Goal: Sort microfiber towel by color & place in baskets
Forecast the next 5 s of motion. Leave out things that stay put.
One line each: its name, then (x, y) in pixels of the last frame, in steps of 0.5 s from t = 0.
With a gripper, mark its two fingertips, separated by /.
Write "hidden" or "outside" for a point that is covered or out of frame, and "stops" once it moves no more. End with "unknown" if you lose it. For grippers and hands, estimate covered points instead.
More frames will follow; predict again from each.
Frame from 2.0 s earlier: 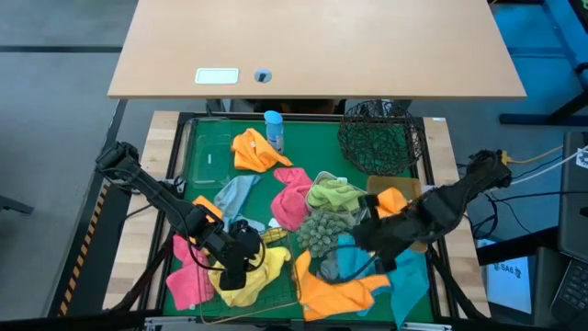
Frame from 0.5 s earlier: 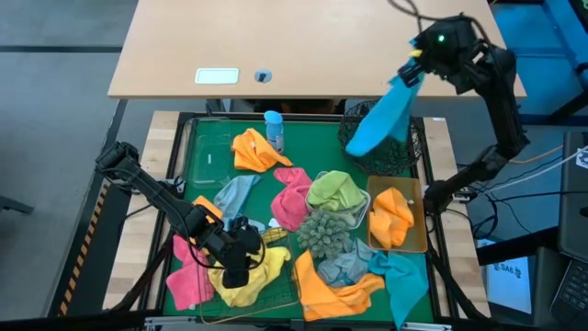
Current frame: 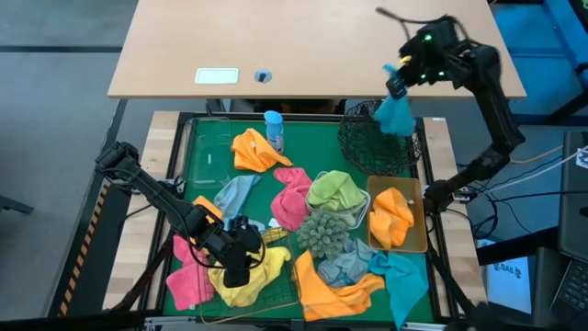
teal towel: (395, 109) (384, 134) (377, 150) stops
robot's left gripper: (258, 254)/(258, 262) (258, 254)/(258, 262) (258, 254)/(258, 262) (258, 254)/(258, 262) (260, 250)/(260, 258) (272, 226)/(273, 233) (278, 200)/(280, 207) stops
robot's right gripper: (397, 73)/(397, 73) (376, 122)/(376, 122) (378, 145)/(378, 145) (378, 150)/(382, 146) (379, 132)/(387, 125) (371, 121)/(378, 114) (354, 149)/(357, 139) (349, 201)/(349, 188) (357, 264)/(353, 249) (354, 291)/(351, 277) (356, 298)/(353, 285)

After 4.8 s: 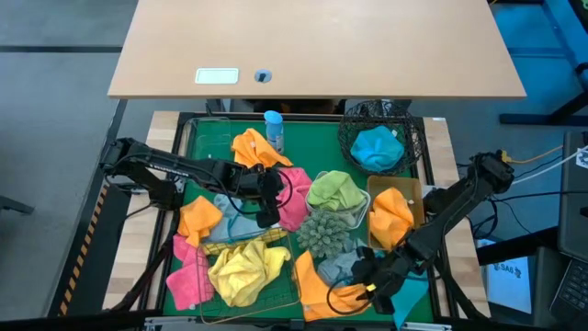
large orange towel: (332, 292) (332, 292) (332, 292) (350, 273) (368, 253) (389, 222) (421, 185) (406, 211) (390, 223) stops
robot's right gripper: (356, 299)/(352, 285) (357, 301)/(354, 288) (356, 296)/(356, 295) (363, 283)/(362, 282) (381, 249)/(381, 249) (413, 207)/(413, 207) (448, 182)/(448, 182) (418, 205)/(417, 205) (395, 221)/(395, 221) (392, 222)/(392, 222) (393, 226)/(394, 222)

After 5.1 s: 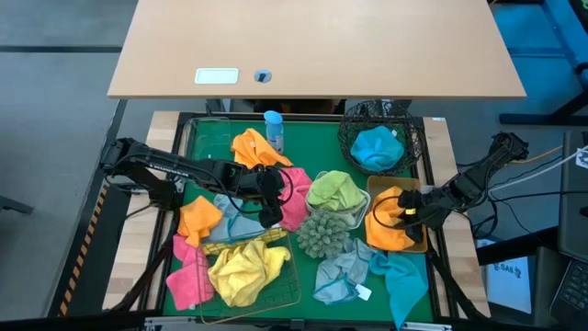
robot's right gripper: (394, 229)/(395, 223) (401, 224)/(401, 218) (372, 237)/(371, 229) (377, 242)/(380, 233) (392, 225)/(398, 218) (377, 240)/(380, 231) (355, 273)/(354, 262) (352, 279)/(350, 269) (349, 274)/(347, 264) (348, 272)/(348, 270) (348, 271)/(348, 271)

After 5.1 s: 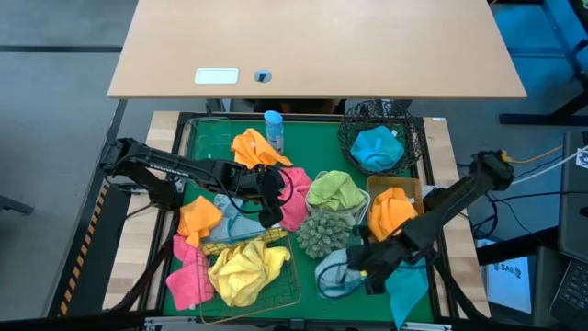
light blue towel: (340, 272) (336, 219) (361, 136) (382, 127) (372, 146) stops
robot's left gripper: (281, 196)/(284, 202) (281, 196)/(284, 202) (281, 196)/(284, 202) (282, 196)/(284, 202) (291, 195)/(293, 202) (282, 202)/(283, 209) (233, 200)/(236, 206) (213, 209)/(215, 216) (215, 206)/(217, 219) (219, 207)/(219, 220) (220, 211)/(219, 221)
robot's right gripper: (347, 266)/(347, 265) (349, 201)/(349, 200) (388, 122)/(389, 121) (399, 123)/(400, 122) (383, 141)/(384, 141) (378, 151)/(378, 150) (374, 154)/(382, 147) stops

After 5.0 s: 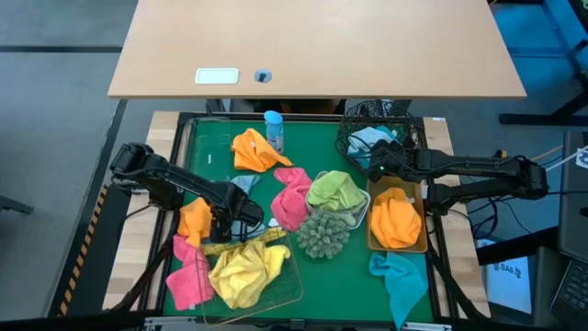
orange towel: (198, 220) (198, 220) (209, 214) (243, 198) (280, 183) (293, 181) (292, 183) (313, 186) (360, 196) (394, 198) (395, 190)
robot's left gripper: (220, 211)/(219, 221) (219, 214)/(219, 214) (230, 202)/(230, 202) (271, 173)/(271, 173) (299, 152)/(299, 152) (305, 152)/(305, 152) (305, 155)/(305, 155) stops
robot's right gripper: (374, 154)/(382, 147) (370, 155)/(379, 147) (352, 155)/(359, 147) (331, 155)/(333, 145) (309, 173)/(308, 160) (299, 176)/(298, 162) (298, 162)/(298, 160) (325, 170)/(325, 170) (379, 180)/(379, 180) (423, 170)/(422, 170) (399, 181)/(399, 181)

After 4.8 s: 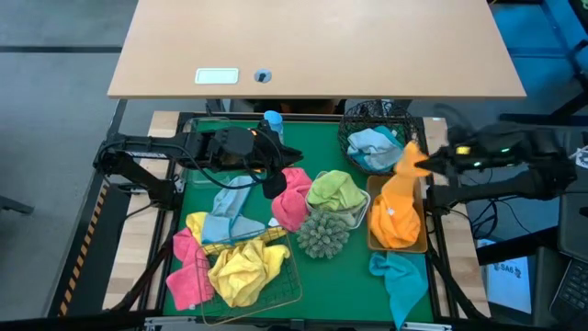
orange towel: (400, 187) (389, 196) (389, 201) stops
robot's left gripper: (301, 155)/(302, 158) (301, 155)/(302, 158) (301, 155)/(302, 158) (300, 156)/(301, 159) (300, 156)/(301, 159) (300, 156)/(301, 159) (298, 157)/(298, 160) (295, 153)/(296, 156) (289, 157)/(290, 160) (289, 159)/(290, 162) (290, 170)/(290, 173)
robot's right gripper: (412, 165)/(412, 165) (394, 201)/(394, 201) (397, 221)/(397, 221) (407, 236)/(407, 236) (397, 209)/(397, 209) (392, 196)/(393, 195) (391, 205)/(397, 199) (396, 195)/(403, 187) (388, 206)/(394, 199) (376, 244)/(380, 235) (390, 271)/(397, 262)

